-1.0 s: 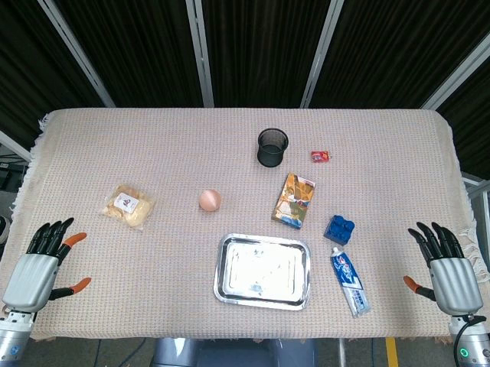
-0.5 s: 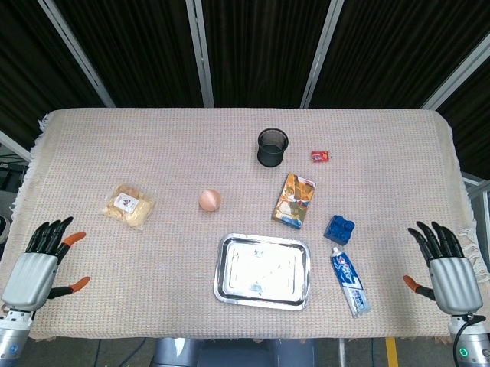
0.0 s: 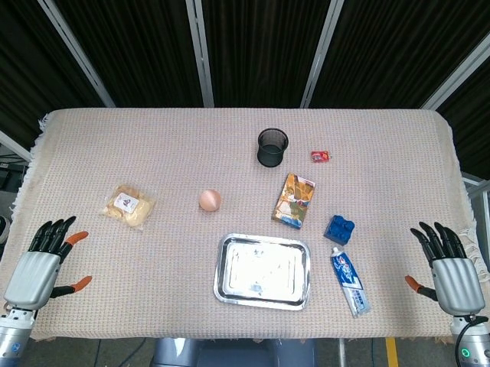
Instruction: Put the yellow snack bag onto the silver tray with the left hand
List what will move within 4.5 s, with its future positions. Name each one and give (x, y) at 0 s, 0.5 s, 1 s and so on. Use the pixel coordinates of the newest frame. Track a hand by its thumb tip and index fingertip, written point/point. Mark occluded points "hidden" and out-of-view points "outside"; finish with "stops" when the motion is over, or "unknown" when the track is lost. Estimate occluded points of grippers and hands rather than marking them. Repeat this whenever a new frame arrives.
yellow snack bag: (128, 206) (128, 206) (128, 206) (128, 206) (128, 206) (139, 206) (171, 216) (217, 256) (244, 279) (253, 285)
left robot hand: (92, 277)/(88, 233) (97, 273)/(97, 228) (113, 254)/(119, 205) (123, 234)/(132, 186) (127, 229)/(135, 184) (136, 219)/(143, 191) (165, 226)/(176, 203) (207, 261)/(226, 241) (244, 288)/(271, 254) (237, 285)/(266, 239)
right robot hand: (406, 277)/(410, 229) (407, 275)/(411, 227) (410, 276)/(416, 228) (414, 276)/(421, 228) (415, 275)/(422, 227) (416, 275)/(423, 227) (413, 275)/(418, 227) (408, 276)/(412, 228) stops

